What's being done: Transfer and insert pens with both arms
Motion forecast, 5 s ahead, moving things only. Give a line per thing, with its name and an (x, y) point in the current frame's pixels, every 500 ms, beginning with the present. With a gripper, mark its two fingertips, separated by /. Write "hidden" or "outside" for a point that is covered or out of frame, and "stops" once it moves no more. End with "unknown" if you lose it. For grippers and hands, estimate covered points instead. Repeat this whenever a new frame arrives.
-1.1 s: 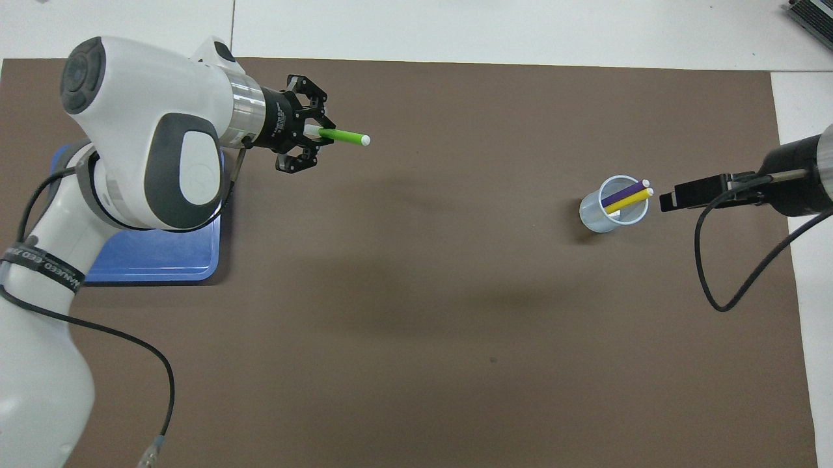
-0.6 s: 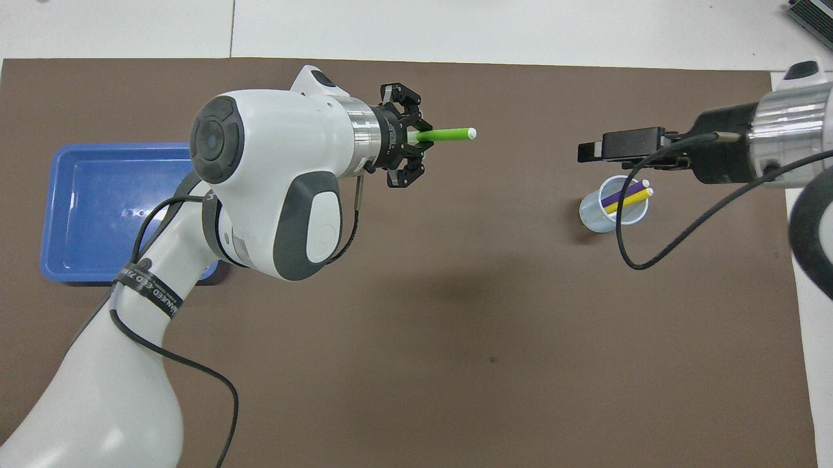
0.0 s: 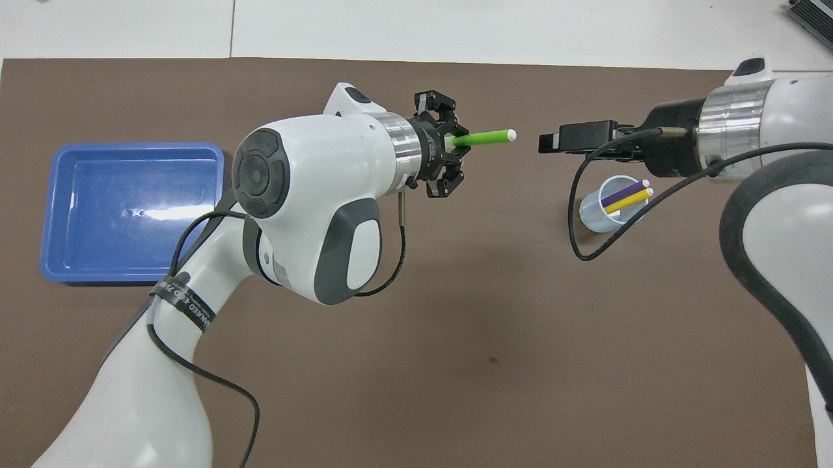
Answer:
green pen: (482, 138) (501, 148) (509, 153) (512, 155) (512, 155) (523, 157) (550, 160) (579, 155) (606, 165) (617, 191) (620, 200)
robot's left gripper: (477, 134)/(478, 150) (489, 141)/(491, 157) (494, 143)/(496, 159) (496, 145)/(498, 160) (496, 145)/(498, 161) (500, 146)/(502, 162) (506, 152)/(507, 161) (497, 130)/(503, 177) (418, 99)/(425, 149) (284, 101)/(277, 148) (202, 122)/(180, 170)
robot's right gripper: (576, 152)/(534, 143) (553, 152)/(519, 144) (545, 155)/(519, 149) (534, 159)/(516, 155) (530, 157)/(521, 156) (534, 158)/(525, 156) (584, 159)/(574, 159) (612, 156)/(601, 156) (652, 171)/(641, 172) (656, 194)/(646, 196) (643, 191)/(621, 195)

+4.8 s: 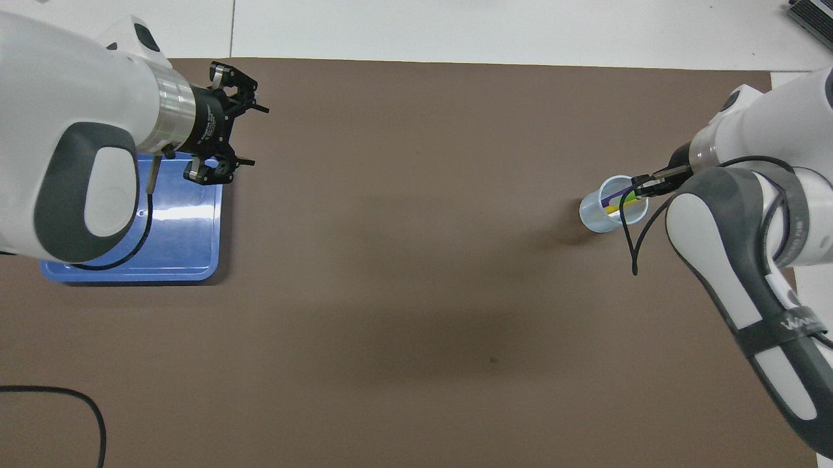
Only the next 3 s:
robot's left gripper: (236, 111)/(222, 161) (165, 152)/(130, 190) (144, 178)/(80, 214) (123, 220)/(44, 239) (78, 241)/outside (89, 238)/(8, 250) (110, 215)/(36, 225)
robot's right gripper: (642, 192)/(632, 194) (682, 189)/(636, 197) (776, 197)/(713, 206) (754, 204)/(692, 212) stops

